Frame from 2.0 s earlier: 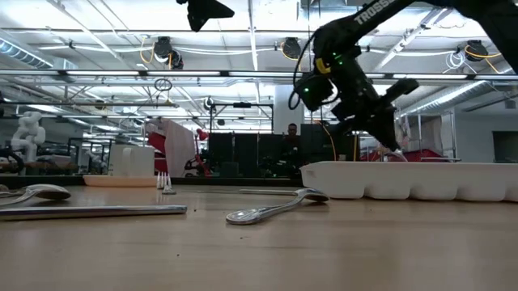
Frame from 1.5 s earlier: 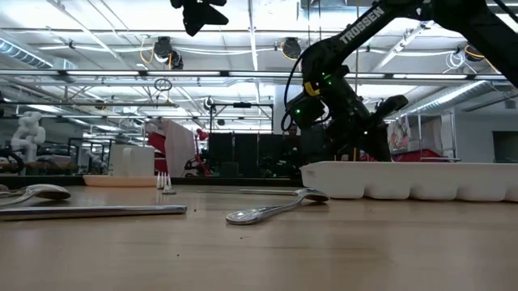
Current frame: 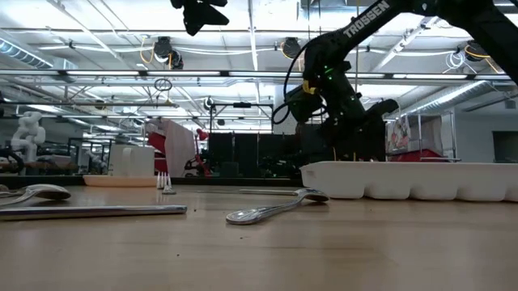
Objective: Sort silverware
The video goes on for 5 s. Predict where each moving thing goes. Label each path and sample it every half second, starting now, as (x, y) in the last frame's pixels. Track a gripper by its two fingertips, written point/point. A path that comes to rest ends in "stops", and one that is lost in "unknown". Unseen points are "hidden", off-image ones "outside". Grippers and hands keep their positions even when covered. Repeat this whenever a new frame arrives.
robot's left gripper: (227, 22)/(224, 5) (227, 22)/(225, 5) (227, 24)/(226, 8) (227, 24)/(226, 7) (227, 24)/(226, 7) (187, 63)/(191, 55) (129, 121)/(128, 109) (27, 143)/(54, 135) outside outside outside
robot's right gripper: (385, 164)/(376, 167) (369, 152)/(363, 153) (354, 155)/(354, 155) (375, 171)/(375, 171) (373, 157)/(373, 157) (303, 94)/(302, 98) (335, 53)/(331, 64) (339, 59)/(336, 69) stops

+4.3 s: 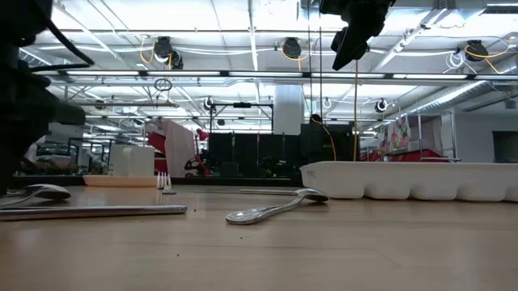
silver table knife: (10, 194) (16, 194) (26, 195) (39, 196) (39, 196) (39, 196) (66, 195) (176, 194) stops
silver spoon: (19, 197) (19, 197) (24, 198) (34, 198) (34, 198) (34, 198) (44, 198) (83, 198) stops
robot's left gripper: outside outside (7, 204)/(12, 205) (73, 178)/(73, 178) (88, 72)/(89, 72) (26, 149)/(26, 149) (74, 196)/(74, 196) (152, 159)/(152, 159) (110, 75)/(115, 72) (79, 80)/(83, 78) (56, 81)/(60, 80)
robot's right gripper: (340, 59)/(335, 69) (340, 60)/(335, 69) (338, 61)/(333, 70) (333, 62)/(328, 70) (288, 71)/(283, 80) (280, 78)/(278, 88) (292, 84)/(290, 95) (295, 88)/(289, 96) (235, 123)/(227, 129) (181, 131)/(174, 134) (179, 178)/(168, 173)

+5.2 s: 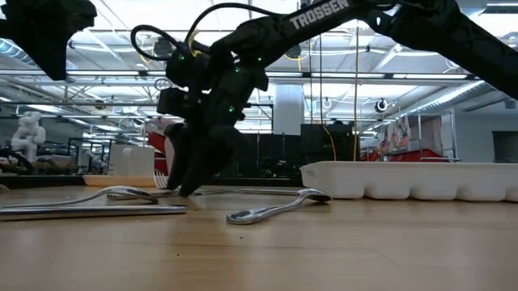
silver table knife: (253, 192) (253, 192) (254, 192) (255, 193) (255, 193) (255, 193) (255, 193) (255, 193) (254, 180) (264, 155) (281, 128)
robot's right gripper: (180, 196)/(169, 190) (192, 208)/(190, 207) (181, 192)/(181, 192) (207, 186)/(204, 186) (255, 180)/(244, 181) (265, 181)/(260, 183) (266, 214)/(263, 214) (265, 228)/(264, 228) (255, 191)/(255, 191) (252, 166)/(252, 166) (276, 124)/(276, 124)

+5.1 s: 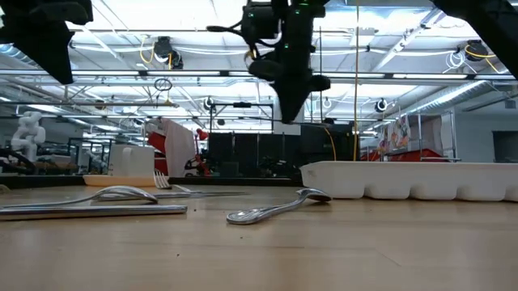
silver table knife: (285, 122) (322, 126) (353, 136) (358, 158) hidden hidden hidden hidden hidden hidden hidden
robot's right gripper: (285, 123)/(286, 123) (328, 118)/(328, 118) (352, 139)/(352, 139) (360, 166)/(360, 166) (368, 182)/(368, 182) (353, 180)/(373, 184) (307, 118)/(325, 126) (230, 62)/(234, 73) (183, 87)/(180, 92) (166, 143)/(160, 141) (168, 181)/(160, 176)

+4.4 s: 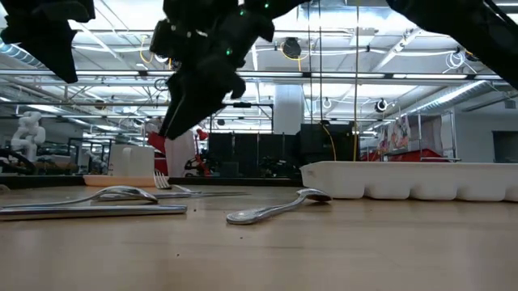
silver table knife: (178, 195) (178, 195) (178, 195) (182, 195) (193, 195) stops
robot's right gripper: (168, 133)/(162, 131) (166, 176)/(159, 170) (184, 204)/(176, 197) (193, 218)/(192, 217) (195, 200)/(195, 199) (188, 171)/(188, 171) (217, 178)/(210, 176) (195, 185)/(187, 181) (208, 211)/(199, 208) (212, 225)/(210, 224) (204, 211)/(204, 211)

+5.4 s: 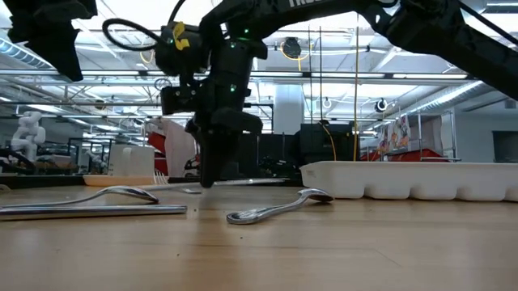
silver table knife: (207, 184) (223, 155) (266, 93) (283, 54) (346, 44) (371, 93) (377, 140) (367, 160) hidden hidden hidden
robot's left gripper: (77, 81)/(79, 81) (78, 81)/(80, 80) (79, 80)/(81, 80) (80, 80)/(82, 80) (82, 79)/(84, 79) (87, 80)/(90, 79) stops
robot's right gripper: (206, 185)/(206, 185) (223, 154)/(223, 154) (279, 94)/(279, 94) (286, 54)/(286, 54) (343, 38)/(343, 38) (375, 105)/(375, 105) (378, 132)/(377, 132) (370, 154)/(370, 154) (364, 177)/(364, 177) (364, 176)/(354, 175) (320, 114)/(312, 112)

